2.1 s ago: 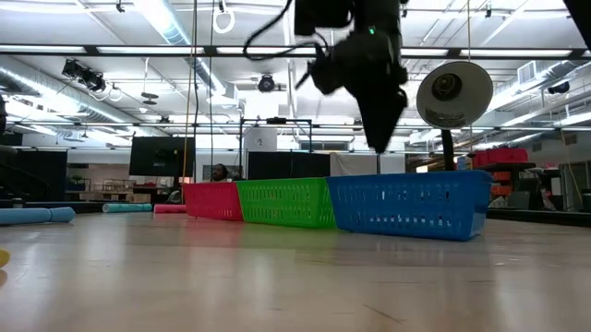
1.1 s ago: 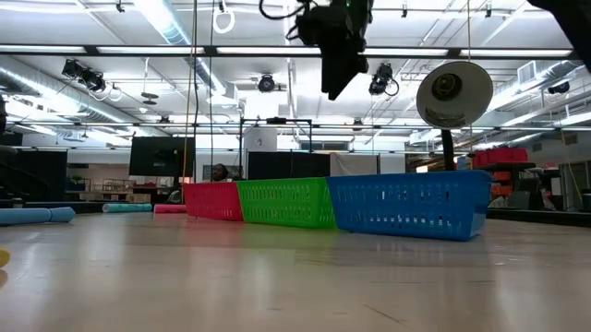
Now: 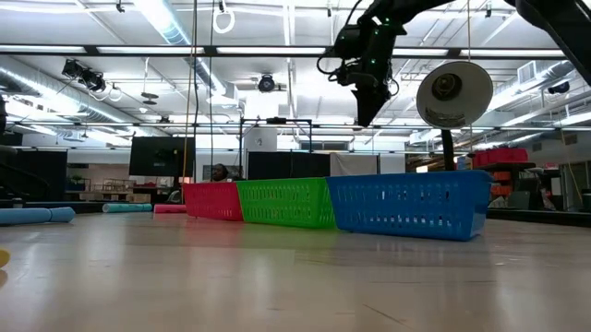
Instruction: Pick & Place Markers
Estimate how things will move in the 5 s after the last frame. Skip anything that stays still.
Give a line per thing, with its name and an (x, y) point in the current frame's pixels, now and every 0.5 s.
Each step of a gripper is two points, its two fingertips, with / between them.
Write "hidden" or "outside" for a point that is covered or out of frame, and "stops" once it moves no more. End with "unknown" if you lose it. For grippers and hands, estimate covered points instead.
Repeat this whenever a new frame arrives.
green marker: hidden hidden hidden hidden hidden hidden hidden hidden (359, 113) (352, 82) hidden
robot's right gripper: (360, 125)/(364, 127) (355, 142)/(359, 144) (361, 174)/(365, 175) (365, 197)/(367, 197) (368, 210)/(370, 210) (373, 220)/(376, 220) (372, 223)/(372, 223) (360, 193)/(361, 193) (349, 123)/(349, 123) (329, 38)/(329, 39) outside

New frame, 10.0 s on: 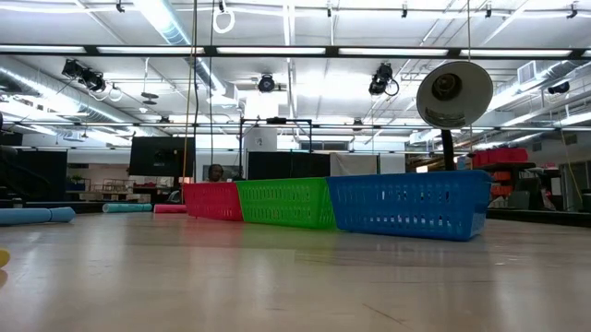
green marker: hidden hidden (413, 17) (397, 23) (404, 65) (408, 118) hidden hidden hidden hidden hidden
robot's right gripper: outside outside (422, 27)/(423, 29) (407, 34)/(408, 36) (415, 77)/(416, 79) (425, 131)/(425, 132) (427, 193)/(428, 193) (424, 218)/(426, 217) (426, 183)/(431, 185) (418, 90)/(426, 111) (408, 64)/(415, 89)

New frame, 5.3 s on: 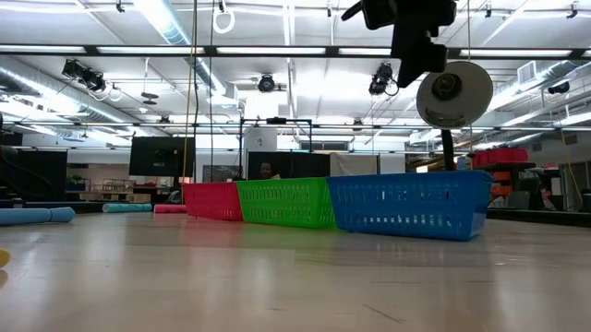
robot's left gripper: outside outside outside (189, 23)/(205, 27) (158, 42)/(175, 48) (160, 98)/(175, 101) (172, 134)/(183, 133) (179, 153)/(189, 152) (192, 170)/(200, 169) (179, 206)/(188, 206) (178, 212)/(185, 213)
robot's right gripper: (397, 60)/(403, 87) (398, 55)/(401, 84) (386, 57)/(388, 85) (376, 61)/(378, 87) (362, 52)/(363, 79) (354, 66)/(354, 86) (350, 64)/(349, 84) stops

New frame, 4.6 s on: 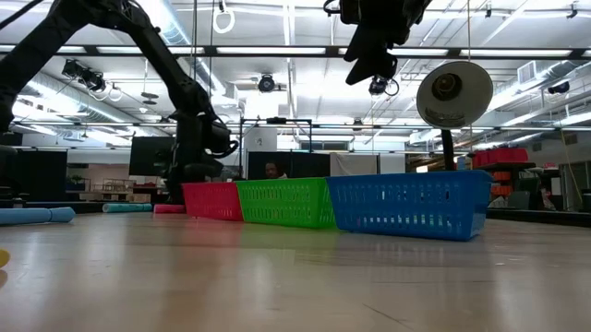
pink marker: (181, 209) (182, 209) (177, 197) (188, 152) (204, 113) (228, 85) (254, 83) (280, 104) (293, 135) (297, 170) hidden
robot's left gripper: (178, 210)/(187, 210) (178, 212)/(184, 213) (174, 202)/(176, 202) (186, 154)/(186, 154) (200, 114)/(199, 115) (232, 84)/(228, 87) (252, 79)/(248, 81) (280, 108)/(276, 110) (298, 142)/(293, 144) (295, 176)/(290, 179) (286, 208)/(281, 210)
robot's right gripper: (348, 62)/(350, 84) (349, 63)/(350, 84) (348, 62)/(350, 84) (339, 52)/(346, 76) (323, 6)/(332, 36) outside/(334, 30) (330, 1)/(338, 32) outside/(345, 11) outside outside outside

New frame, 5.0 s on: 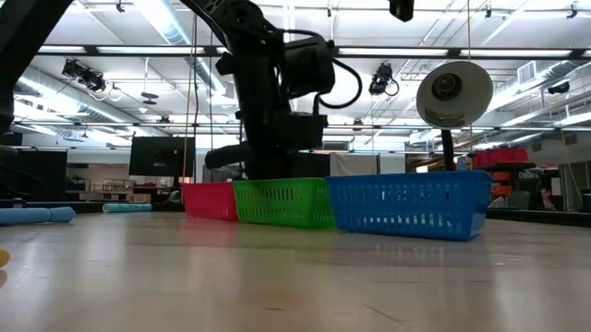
robot's left gripper: (286, 208)/(281, 210) (296, 196)/(276, 205) (316, 94)/(313, 90) (300, 21)/(302, 5) outside outside outside outside outside outside (260, 2)/outside
robot's right gripper: outside outside outside outside/(350, 1) outside/(345, 12) outside/(345, 15) (342, 31)/(352, 50) (336, 69)/(349, 78) (348, 86)/(362, 92) (355, 126)/(369, 128) (364, 167)/(378, 168)

